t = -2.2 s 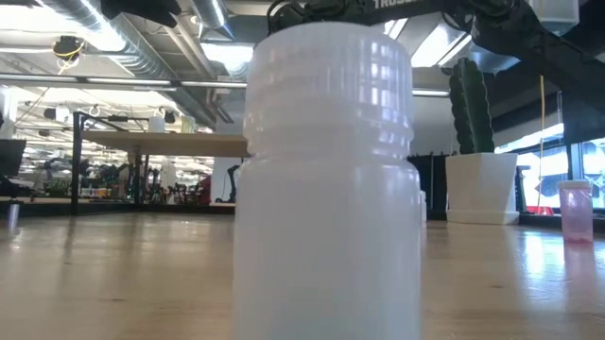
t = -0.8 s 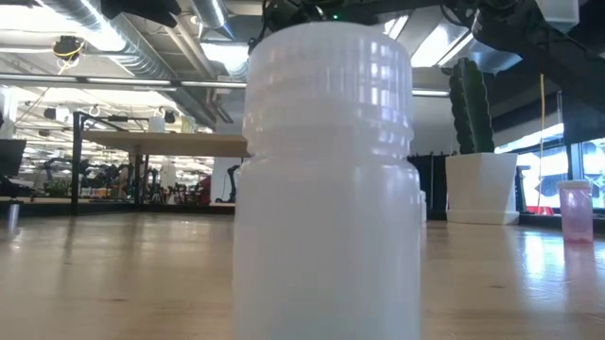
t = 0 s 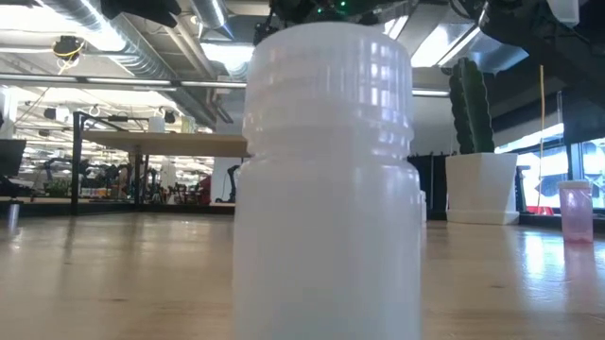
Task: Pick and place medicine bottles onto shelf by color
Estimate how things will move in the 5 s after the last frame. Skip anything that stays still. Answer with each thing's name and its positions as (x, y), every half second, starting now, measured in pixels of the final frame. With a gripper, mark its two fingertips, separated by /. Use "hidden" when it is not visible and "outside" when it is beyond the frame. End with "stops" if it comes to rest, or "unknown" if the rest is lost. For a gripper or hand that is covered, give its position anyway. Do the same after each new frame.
robot's left gripper: (176, 24)/(179, 13) (177, 25)/(181, 15) (201, 47)/(202, 46) (240, 76)/(240, 76) (250, 103)/(250, 103) (248, 112)/(248, 112) (245, 113)/(245, 113) (251, 109)/(251, 109) (250, 119)/(250, 119) stops
robot's right gripper: (254, 98)/(261, 102) (261, 88)/(263, 89) (277, 98)/(277, 98) (305, 91)/(305, 91) stops

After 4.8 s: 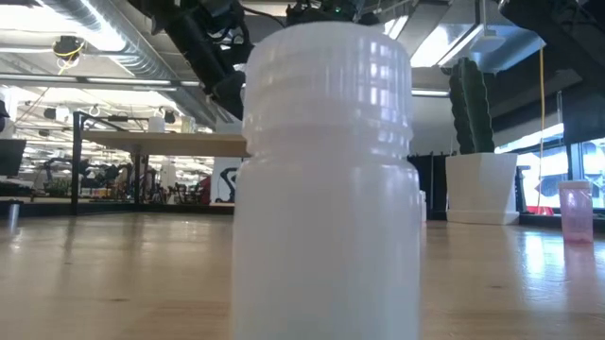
robot's left gripper: (246, 119)/(246, 119) (251, 118)/(251, 118) (250, 126)/(250, 126) (247, 128)/(247, 128) (247, 129)/(247, 129) (250, 134)/(250, 134) (251, 117)/(251, 117) (226, 68)/(226, 68) (169, 67)/(169, 67) (47, 52)/(47, 52) outside
robot's right gripper: (304, 89)/(304, 90) (304, 89)/(304, 90) (300, 88)/(300, 88) (299, 87)/(300, 88) (299, 87)/(299, 87) (299, 87)/(299, 88) (300, 87)/(300, 87) (319, 42)/(319, 42) outside outside outside

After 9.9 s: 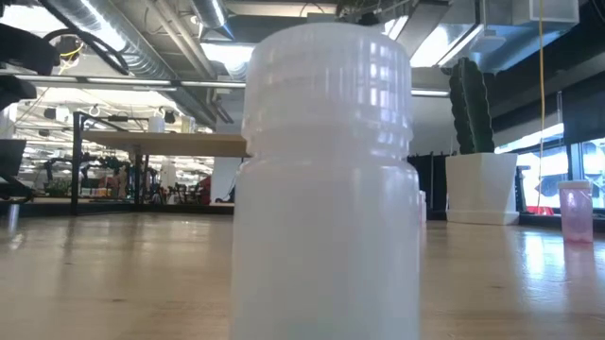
teal translucent medicine bottle: hidden hidden hidden hidden hidden hidden hidden hidden hidden (16, 149) (75, 65)
robot's left gripper: outside outside outside outside outside outside outside outside outside outside (104, 73)/(101, 66)

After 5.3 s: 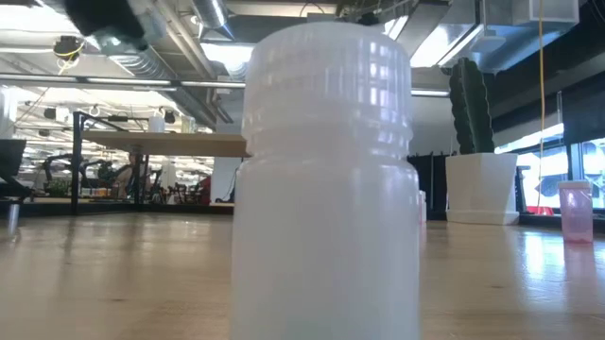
teal translucent medicine bottle: (128, 31) (153, 8) (158, 9) (158, 8) (158, 8) (159, 9) stops
robot's left gripper: (144, 42)/(143, 36) (174, 12)/(172, 5) (176, 13)/(175, 7) (176, 13)/(175, 6) (176, 13)/(176, 6) (177, 13)/(176, 6) (177, 13)/(176, 6) (181, 19)/(180, 11) stops

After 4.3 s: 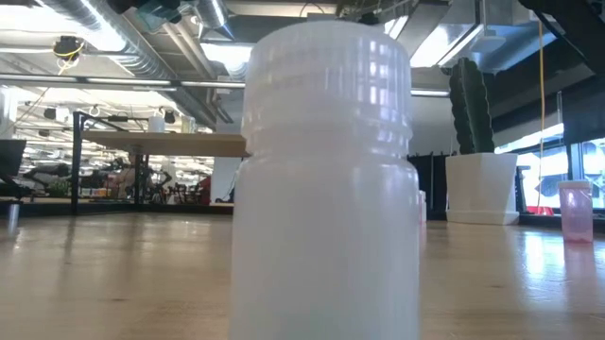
teal translucent medicine bottle: (161, 10) (162, 11) (163, 12) (164, 12) (180, 24) (217, 42) (251, 53) hidden hidden hidden hidden
robot's left gripper: (179, 20)/(177, 9) (179, 21)/(177, 10) (179, 20)/(177, 10) (169, 31)/(166, 18) (138, 49)/(133, 39) (136, 40)/(132, 30) (150, 30)/(150, 22) (167, 26)/(171, 20) (172, 32)/(177, 26) stops
robot's right gripper: outside outside outside outside (195, 13)/(192, 16) (224, 25)/(226, 32) (275, 35)/(281, 42) (301, 66)/(306, 70) (297, 88)/(302, 91) (297, 104)/(301, 106) (298, 109)/(303, 110)

